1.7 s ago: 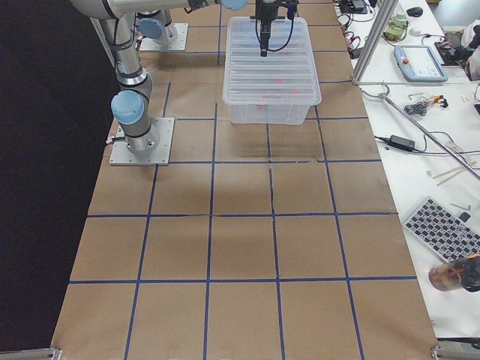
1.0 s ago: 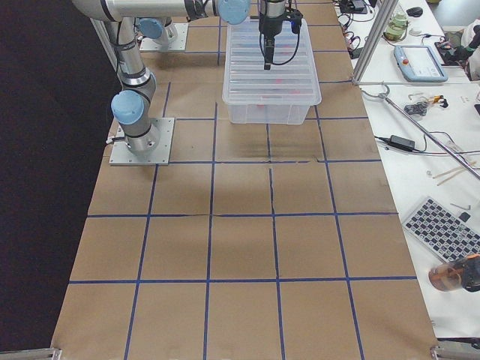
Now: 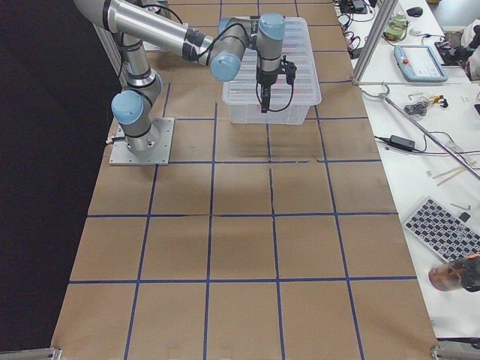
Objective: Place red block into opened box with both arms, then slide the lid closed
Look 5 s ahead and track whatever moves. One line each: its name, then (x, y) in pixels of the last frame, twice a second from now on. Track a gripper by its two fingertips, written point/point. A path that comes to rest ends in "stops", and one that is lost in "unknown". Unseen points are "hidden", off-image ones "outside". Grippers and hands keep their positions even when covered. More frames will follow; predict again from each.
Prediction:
clear plastic box lid: (271, 61) (271, 61) (271, 61) (271, 65) (270, 71) (270, 77) (270, 84) (269, 91) (269, 96) (269, 99) (269, 101)
robot's right gripper: (264, 95)/(264, 111) (263, 99)/(263, 115) (265, 102)/(266, 118) (264, 104)/(266, 120) (263, 113)/(267, 129) (263, 120)/(267, 137) (263, 127)/(268, 144) (262, 136)/(267, 154) (260, 146)/(265, 165) (260, 148)/(266, 167) (262, 140)/(267, 158)

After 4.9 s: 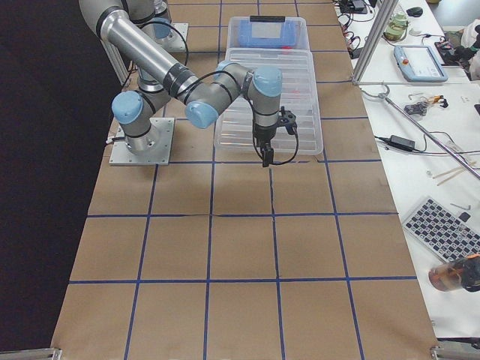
robot's left gripper: outside (274, 2)/(258, 4) (277, 13)/(261, 12) (273, 25)/(259, 23) (268, 32)/(255, 30) (266, 31)/(260, 30) (270, 19)/(264, 18) outside outside (268, 15)/(261, 15) (268, 33)/(261, 32)
robot's right gripper: (261, 143)/(266, 161) (266, 108)/(270, 125) (269, 63)/(269, 80) (270, 45)/(269, 61) stops

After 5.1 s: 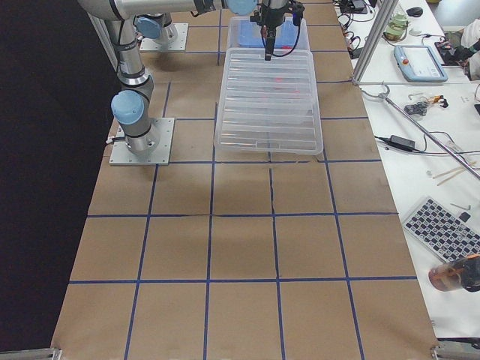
robot's left gripper: (267, 36)/(261, 36) (263, 51)/(257, 50) (263, 55)/(257, 55) (269, 52)/(257, 52) (273, 34)/(256, 33) (271, 13)/(253, 11) outside outside outside stops
robot's right gripper: (268, 44)/(267, 60) (268, 44)/(267, 60) (268, 45)/(267, 60) (268, 45)/(267, 60) (268, 45)/(267, 60) (273, 53)/(272, 68) (276, 80)/(276, 98) (274, 118)/(274, 138) (266, 149)/(265, 170) (257, 160)/(255, 180) (256, 157)/(254, 177)

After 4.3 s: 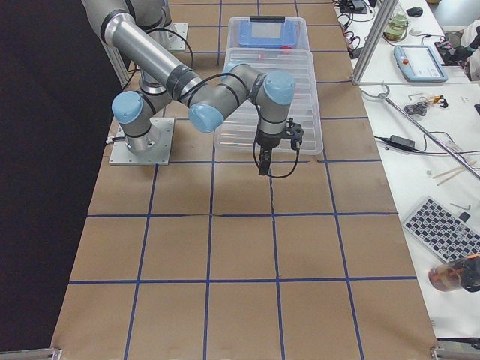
clear plastic box lid: (269, 101) (269, 101) (269, 99) (270, 96) (270, 92) (271, 86) (271, 81) (271, 76) (271, 71) (271, 67) (271, 64)
robot's right gripper: (260, 158)/(258, 178) (256, 159)/(254, 179) (256, 154)/(254, 174) (256, 149)/(253, 169) (258, 144)/(255, 164) (260, 136)/(259, 156) (262, 128)/(261, 147) (264, 121)/(263, 140) (263, 119)/(262, 137) (263, 113)/(262, 131) (264, 110)/(262, 128)

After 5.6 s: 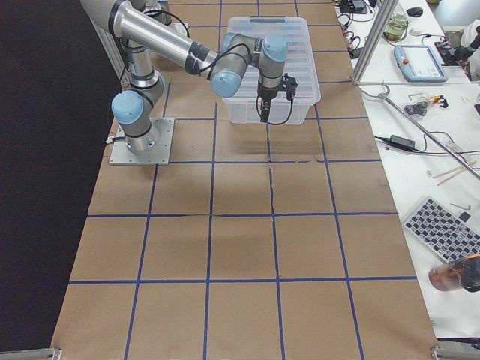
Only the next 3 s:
robot's right gripper: (264, 103)/(263, 121) (267, 104)/(267, 121) (275, 89)/(276, 107) (270, 54)/(269, 70) (264, 41)/(263, 56) (266, 42)/(265, 57) (268, 45)/(266, 61)

